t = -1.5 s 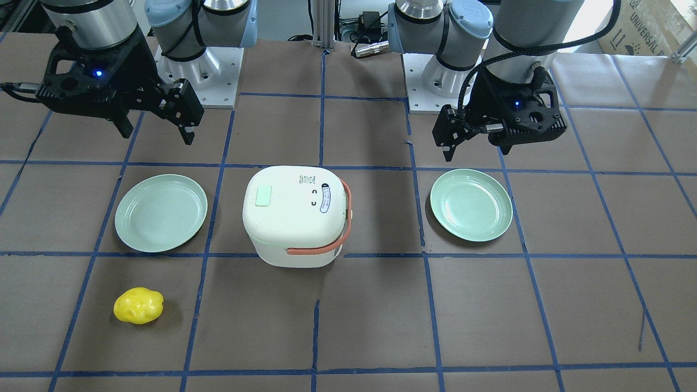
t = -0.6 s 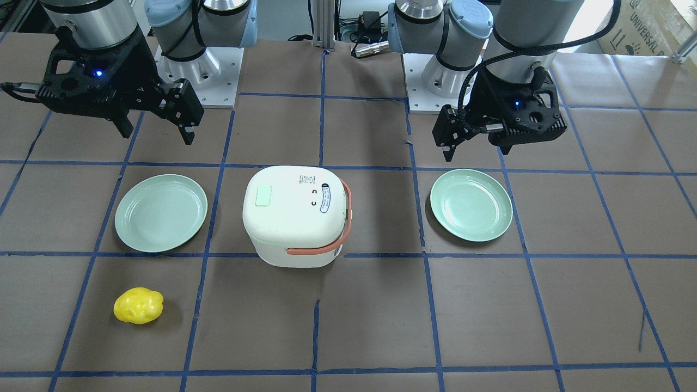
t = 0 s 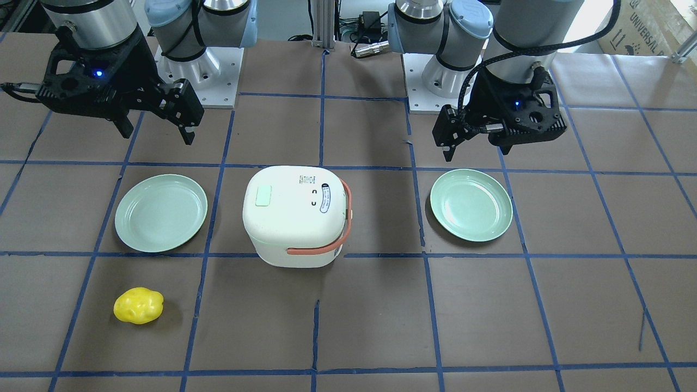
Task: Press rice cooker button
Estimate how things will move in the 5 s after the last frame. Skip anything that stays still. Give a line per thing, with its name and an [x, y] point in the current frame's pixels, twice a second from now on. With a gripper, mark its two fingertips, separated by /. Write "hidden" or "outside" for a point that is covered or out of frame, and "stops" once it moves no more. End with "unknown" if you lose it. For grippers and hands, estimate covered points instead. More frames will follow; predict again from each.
robot's right gripper: [188, 141]/[131, 136] [189, 141]/[131, 136] [189, 141]/[132, 136] [189, 141]/[132, 136] [190, 142]/[132, 137] [190, 141]/[132, 137] [190, 141]/[133, 137] [190, 141]/[133, 137] [190, 144]/[162, 142] [222, 141]/[220, 141] [245, 166]/[245, 166]

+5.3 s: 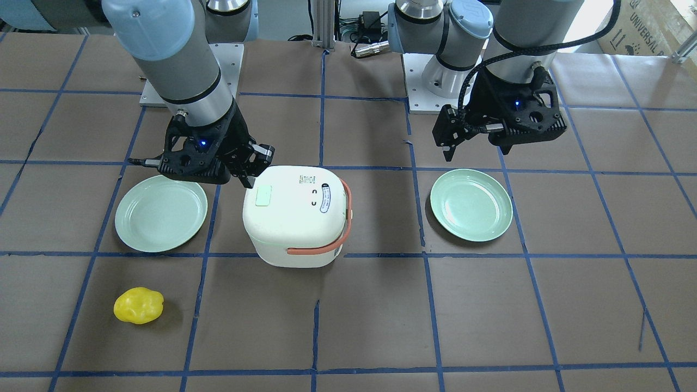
white rice cooker lid: [295, 206] [295, 206] [295, 206] [295, 206] [295, 206] [295, 206] [295, 206] [295, 205] [294, 204] [300, 199] [317, 190]
robot's right gripper: [250, 182]/[250, 182] [255, 194]/[255, 194] [261, 200]/[260, 200] [263, 203]/[263, 203] [263, 203]/[262, 203] [262, 202]/[262, 202] [263, 201]/[262, 201] [263, 201]/[263, 201] [262, 200]/[262, 200] [262, 196]/[260, 196] [250, 186]/[245, 186]

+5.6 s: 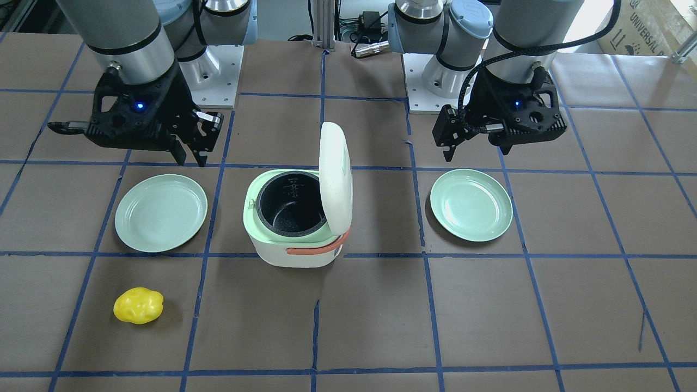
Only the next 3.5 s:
robot's right gripper: [204, 162]/[187, 162] [173, 137]/[136, 137] [180, 133]/[122, 135] [174, 149]/[112, 149] [172, 157]/[109, 156] stops

